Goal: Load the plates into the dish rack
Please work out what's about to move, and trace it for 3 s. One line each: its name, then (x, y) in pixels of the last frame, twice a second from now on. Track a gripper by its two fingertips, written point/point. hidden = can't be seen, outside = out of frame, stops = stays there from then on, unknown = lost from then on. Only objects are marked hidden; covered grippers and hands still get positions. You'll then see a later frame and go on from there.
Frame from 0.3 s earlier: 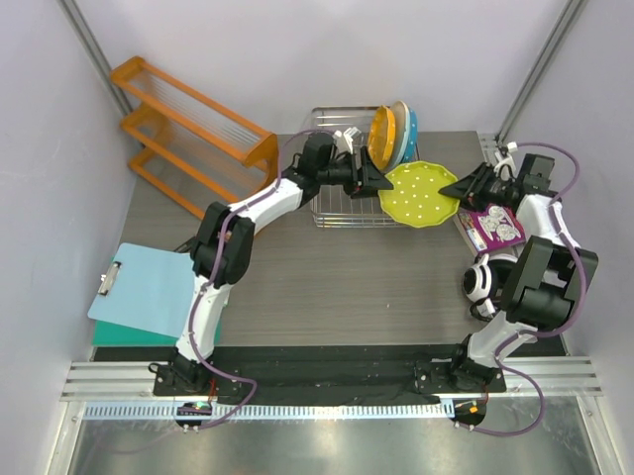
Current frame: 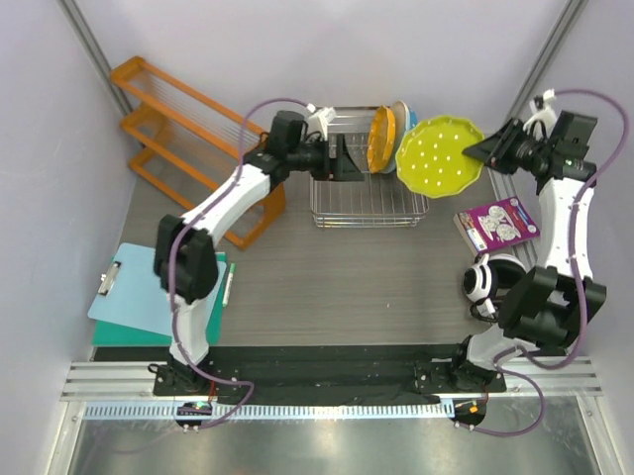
green polka-dot plate: (440, 156) (406, 150) (372, 145) stops
robot's left gripper: (349, 177)/(366, 178) (275, 169)/(307, 188) (253, 188)/(286, 208) (254, 190)/(287, 210) (253, 190)/(285, 210) (244, 187)/(278, 206) (238, 200)/(271, 220)
robot's right gripper: (464, 152)/(468, 155) (414, 103)/(423, 103) (378, 120)/(385, 118) (378, 111)/(385, 110) (363, 130)/(384, 125) (353, 127)/(390, 119) (385, 193)/(422, 182)

